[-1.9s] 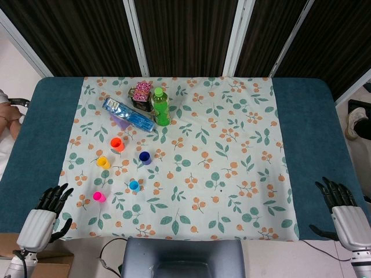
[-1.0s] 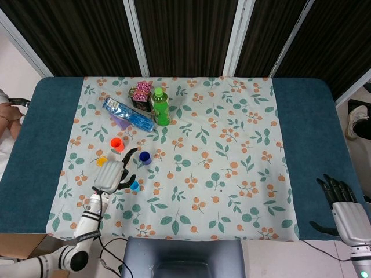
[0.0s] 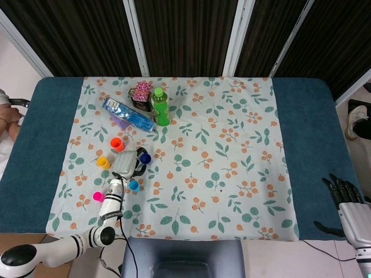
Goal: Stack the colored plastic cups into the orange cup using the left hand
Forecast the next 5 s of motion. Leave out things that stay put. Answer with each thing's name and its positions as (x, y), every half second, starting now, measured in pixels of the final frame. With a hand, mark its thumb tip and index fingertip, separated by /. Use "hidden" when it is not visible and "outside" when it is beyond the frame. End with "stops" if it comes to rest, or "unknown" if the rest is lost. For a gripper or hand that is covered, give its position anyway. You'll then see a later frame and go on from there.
dark blue cup: (146, 159) (134, 143) (117, 141) (118, 144) stops
yellow cup: (104, 163) hidden (104, 163) (104, 163) (104, 163) (104, 163) (104, 163) (105, 159) (107, 144) (115, 142) (118, 144)
left robot hand: (145, 165)/(147, 153) (134, 149)/(135, 137) (117, 147)/(117, 136) (117, 149)/(116, 128) (111, 158)/(110, 132) (101, 171)/(101, 149) (104, 170)/(104, 154) (105, 164)/(104, 152) (108, 149)/(107, 137) (115, 148)/(114, 133) (117, 150)/(115, 125)

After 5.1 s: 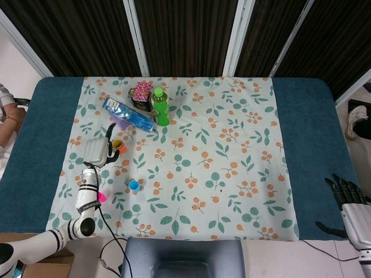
light blue cup: (134, 186) (134, 186) (134, 186) (134, 185) (130, 173) (117, 142) stops
left robot hand: (118, 151)/(115, 123) (129, 192)/(134, 166) (129, 196)/(133, 175) (134, 192)/(138, 179) (131, 179)/(133, 168) (118, 148)/(119, 137) (119, 148)/(120, 137) (114, 158)/(114, 142) (108, 180)/(108, 152) (102, 200)/(101, 171) (101, 206)/(102, 185)
right robot hand: (316, 222)/(325, 178) (312, 225)/(319, 181) (311, 226)/(318, 183) (312, 226)/(319, 182) (313, 226)/(321, 182) (316, 225)/(325, 181) (317, 224)/(327, 180) (317, 224)/(327, 180) (314, 226)/(322, 181) stops

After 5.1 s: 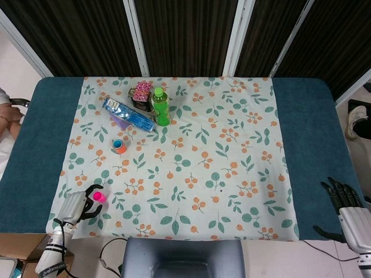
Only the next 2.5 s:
pink cup: (99, 197) (100, 197) (98, 189) (104, 154) (116, 142) (117, 144)
left robot hand: (101, 205)/(103, 188) (102, 203)/(104, 192) (102, 194)/(102, 185) (108, 158)/(108, 150) (120, 146)/(118, 138) (121, 148)/(120, 139)

